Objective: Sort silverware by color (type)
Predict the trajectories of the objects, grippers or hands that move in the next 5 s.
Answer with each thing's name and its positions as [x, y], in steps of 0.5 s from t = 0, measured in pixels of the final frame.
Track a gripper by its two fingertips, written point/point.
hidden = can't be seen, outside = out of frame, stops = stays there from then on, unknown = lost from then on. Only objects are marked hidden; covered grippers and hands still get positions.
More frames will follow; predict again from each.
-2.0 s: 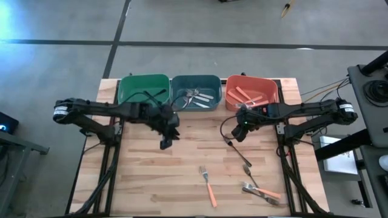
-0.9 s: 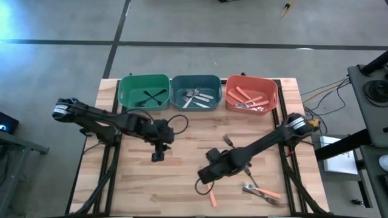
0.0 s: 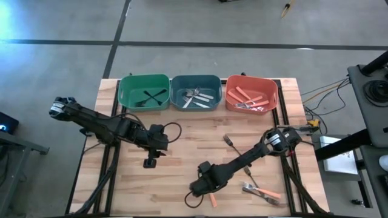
orange-handled fork: [209, 187] [210, 186] [212, 185] [218, 170] hidden [249, 99] [249, 102] [249, 106] stops
robot's left gripper: [166, 151]/[166, 155] [165, 151]/[164, 155] [166, 150]/[165, 154] [166, 148]/[166, 152] [172, 138]/[172, 142] [175, 115]/[177, 118] [178, 105]/[181, 107] [177, 107]/[180, 110] [175, 116]/[177, 120] [175, 118]/[176, 122] [175, 120]/[176, 123]
robot's right gripper: [206, 184]/[210, 182] [210, 183]/[212, 182] [213, 183]/[214, 182] [215, 169]/[216, 168] [228, 117]/[229, 116] [252, 93]/[252, 92] [251, 93]/[253, 92] [247, 107]/[250, 105] [241, 135]/[244, 133] [235, 149]/[238, 146] [232, 150]/[234, 147]

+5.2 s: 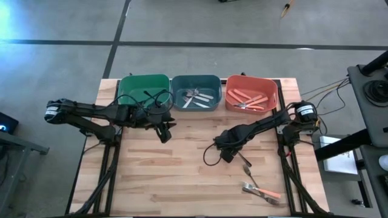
black fork: [238, 151] [237, 150] [228, 139] [218, 127] [211, 116] [209, 110] [204, 107] [201, 105] [199, 105] [189, 101] [170, 98]
robot's left gripper: [175, 120]/[176, 123] [175, 120]/[176, 123] [177, 124]/[178, 127] [186, 120]/[186, 124] [194, 118]/[195, 122] [203, 117]/[206, 124] [203, 112]/[206, 119] [202, 109]/[205, 114] [204, 111]/[204, 111] [193, 104]/[193, 104] [147, 90]/[147, 90]
robot's right gripper: [232, 149]/[234, 146] [232, 146]/[232, 146] [224, 137]/[224, 137] [210, 120]/[210, 120] [209, 111]/[209, 111] [208, 107]/[208, 107] [202, 104]/[202, 104] [200, 103]/[200, 103] [200, 103]/[200, 103] [204, 106]/[206, 101] [228, 113]/[230, 109]

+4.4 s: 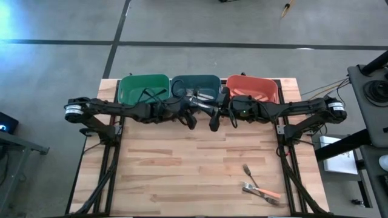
black fork: [193, 101] [174, 98] [154, 96] [150, 94] stops
black fork: [254, 180] [254, 180] [254, 180] [254, 180] [254, 180] [254, 180] [254, 180] [254, 179] [253, 169] [232, 140] [219, 121]
robot's left gripper: [200, 107]/[200, 107] [152, 92]/[152, 92] [137, 93]/[138, 93] [137, 91]/[139, 93] [168, 122]/[168, 124] [173, 140]/[172, 144] [175, 142]/[173, 146] [176, 138]/[174, 142] [184, 128]/[183, 133] [191, 124]/[192, 128] [202, 114]/[204, 118]
robot's right gripper: [201, 106]/[203, 101] [224, 111]/[226, 107] [237, 117]/[239, 114] [240, 138]/[243, 134] [252, 164]/[254, 161] [255, 180]/[258, 176] [253, 181]/[255, 177] [254, 178]/[255, 177] [249, 169]/[249, 169] [230, 140]/[230, 140] [216, 114]/[216, 114]

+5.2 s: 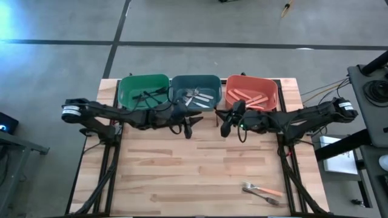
black fork: [216, 116] [215, 110] [214, 109] [213, 108] [213, 107] [209, 103] [186, 99] [153, 98] [152, 98] [152, 98] hidden
robot's left gripper: [202, 112]/[203, 116] [209, 110]/[211, 115] [213, 109]/[215, 115] [212, 106]/[215, 111] [216, 106]/[217, 108] [216, 107]/[216, 107] [183, 94]/[183, 94] [142, 90]/[142, 90] [139, 89]/[141, 92] [153, 100]/[156, 103] [174, 113]/[175, 117]
robot's right gripper: [216, 111]/[216, 111] [215, 106]/[215, 106] [214, 105]/[214, 105] [214, 104]/[214, 104] [214, 104]/[214, 104] [214, 105]/[214, 104] [223, 110]/[226, 106] [233, 124]/[235, 121] [236, 140]/[237, 138] [247, 164]/[249, 162] [257, 192]/[259, 189]

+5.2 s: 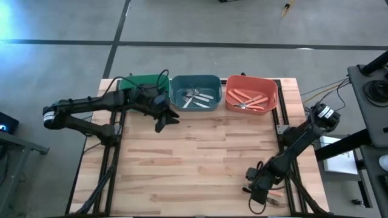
orange-handled fork: [263, 190] [263, 189] [264, 188] [257, 167] [251, 134] [254, 100] [249, 99] [246, 102] stops
robot's left gripper: [179, 117]/[179, 121] [179, 117]/[180, 121] [180, 116]/[180, 120] [180, 115]/[181, 120] [184, 111]/[184, 115] [185, 105]/[186, 109] [191, 106]/[192, 110] [190, 106]/[191, 111] [188, 109]/[189, 113] [188, 112]/[188, 116] [188, 114]/[188, 119]
robot's right gripper: [261, 194]/[262, 191] [260, 190]/[261, 187] [261, 187]/[261, 186] [254, 176]/[254, 175] [245, 127]/[245, 127] [252, 95]/[252, 95] [254, 91]/[254, 90] [249, 102]/[254, 98] [247, 141]/[249, 138] [255, 187]/[254, 182] [256, 202]/[256, 196]

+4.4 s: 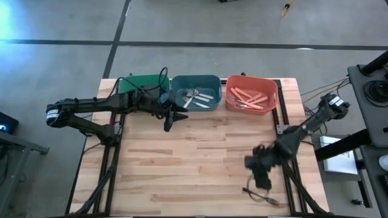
black fork: [261, 196] [261, 196] [261, 196] [261, 196] [261, 195] [252, 184] [235, 166] [219, 135] [213, 127] [207, 119] [201, 111]
robot's left gripper: [188, 111]/[188, 116] [188, 113]/[188, 118] [188, 115]/[188, 120] [188, 119]/[188, 124] [188, 119]/[188, 124] [188, 119]/[188, 124] [185, 135]/[185, 140] [186, 117]/[188, 121] [188, 110]/[190, 114] [186, 103]/[189, 108] [195, 101]/[198, 106]
robot's right gripper: [254, 179]/[254, 174] [256, 201]/[255, 196] [259, 199]/[259, 193] [261, 200]/[261, 194] [260, 194]/[260, 194] [252, 186]/[252, 186] [233, 166]/[233, 166] [217, 133]/[217, 133] [202, 114]/[202, 114] [198, 110]/[198, 110] [197, 109]/[197, 109]

